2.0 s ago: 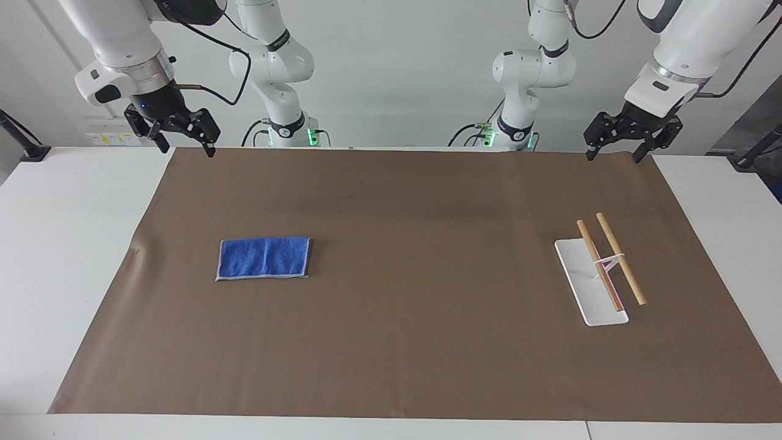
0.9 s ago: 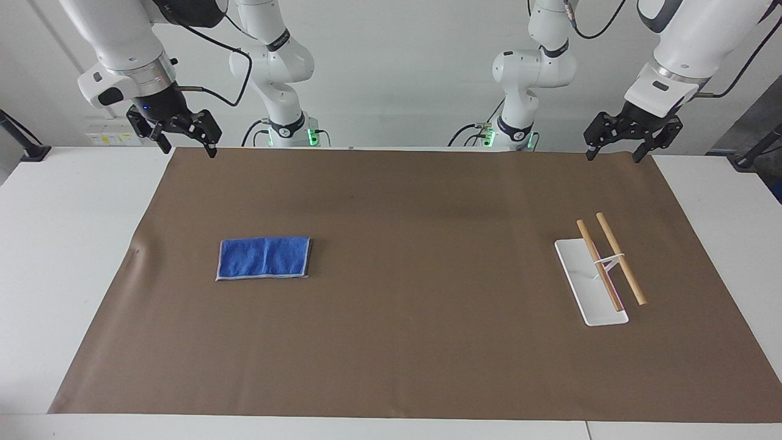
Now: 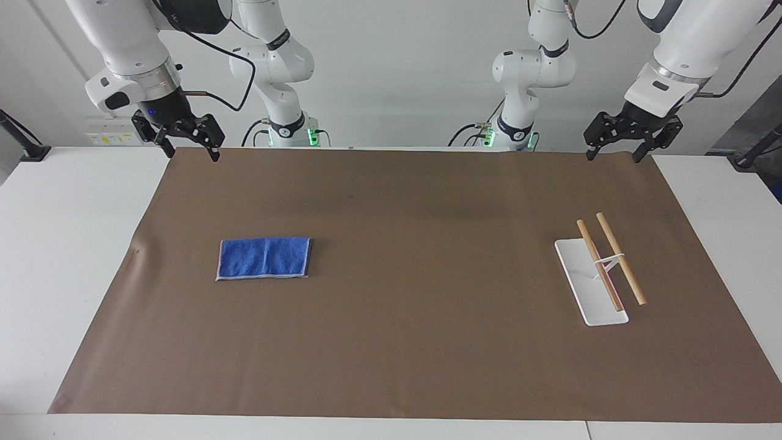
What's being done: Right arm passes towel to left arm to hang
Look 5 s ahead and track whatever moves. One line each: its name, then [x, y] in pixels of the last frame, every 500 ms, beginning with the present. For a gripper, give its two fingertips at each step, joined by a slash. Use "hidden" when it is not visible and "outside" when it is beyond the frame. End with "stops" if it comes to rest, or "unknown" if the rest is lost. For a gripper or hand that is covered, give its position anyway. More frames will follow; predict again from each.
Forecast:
blue towel: [264, 258] [264, 258] [264, 258] [264, 258] [264, 258] [264, 258] [268, 261] [292, 265] [338, 247] [389, 222] [425, 195]
robot's left gripper: [592, 157]/[635, 159] [592, 157]/[635, 159] [592, 157]/[635, 159] [592, 157]/[635, 159] [592, 157]/[635, 159] [592, 157]/[635, 159] [592, 157]/[635, 159] [592, 157]/[635, 159] [591, 157]/[634, 159] [573, 165]/[615, 166] [523, 180]/[549, 176]
robot's right gripper: [173, 155]/[215, 158] [192, 185]/[232, 186] [224, 240]/[261, 239] [238, 262]/[271, 259] [243, 264]/[276, 261] [245, 263]/[276, 260] [257, 264]/[268, 263] [283, 263]/[286, 262] [322, 247]/[325, 246] [380, 219]/[382, 217] [411, 192]/[412, 190]

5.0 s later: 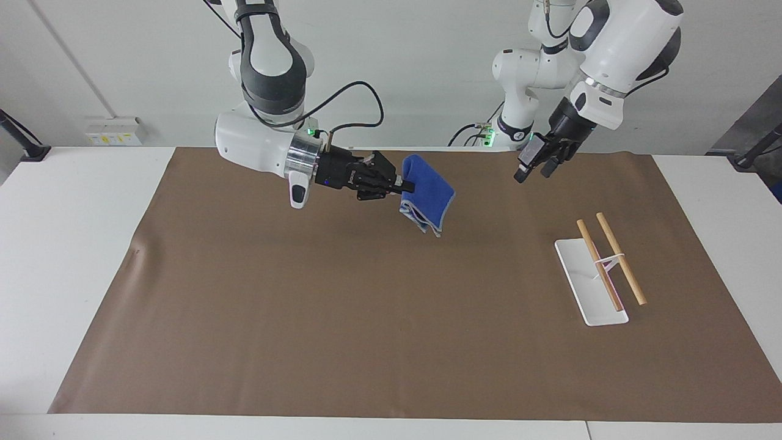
blue towel: [426, 193] [441, 182] [441, 182] [442, 185] [442, 187] [442, 188] [470, 205] [503, 232] [576, 254] [618, 268] [627, 272]
robot's left gripper: [521, 180]/[546, 176] [489, 184]/[494, 174] [479, 183]/[467, 170] [469, 192]/[455, 179] [467, 193]/[466, 192] [470, 195]/[469, 194] [478, 198]/[477, 198] [528, 219]/[527, 219] [605, 245]/[603, 245] [661, 254]/[659, 254] [688, 257]/[686, 257]
robot's right gripper: [412, 191]/[413, 189] [427, 179]/[428, 177] [427, 180]/[428, 178] [426, 181]/[427, 179] [425, 182]/[426, 180] [424, 184]/[425, 182] [408, 206]/[420, 192] [351, 234]/[383, 216] [284, 246]/[323, 237] [232, 231]/[276, 227] [174, 182]/[220, 184]

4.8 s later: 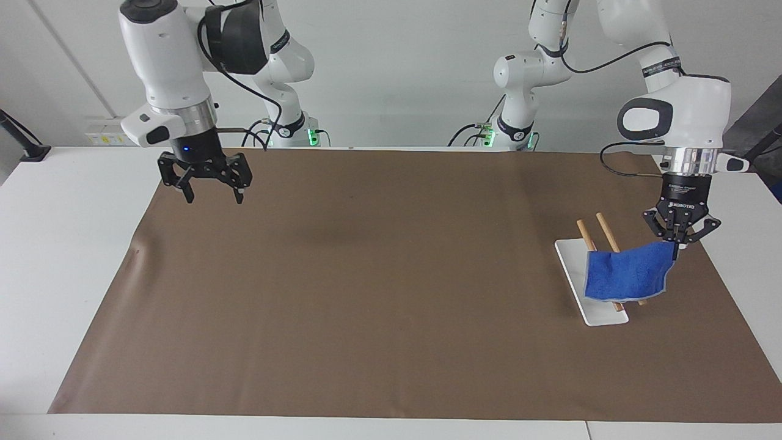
blue towel: [628, 273] [625, 272] [623, 271] [619, 272] [609, 277] stops
robot's left gripper: [677, 259]/[675, 258] [690, 256]/[688, 256] [675, 255]/[673, 255] [683, 255]/[668, 252] [718, 248]/[670, 241] [694, 260]/[652, 246] [638, 259]/[618, 243] [572, 226]/[588, 217] [566, 193]/[605, 193] [590, 181]/[637, 184] [588, 154]/[635, 160]
robot's right gripper: [194, 200]/[239, 201] [175, 170]/[219, 174] [190, 171]/[234, 173] [189, 167]/[232, 170] [186, 166]/[229, 171] [185, 166]/[228, 171] [182, 166]/[224, 171] [182, 166]/[224, 171] [181, 167]/[224, 170] [182, 157]/[225, 159] [181, 158]/[224, 159]

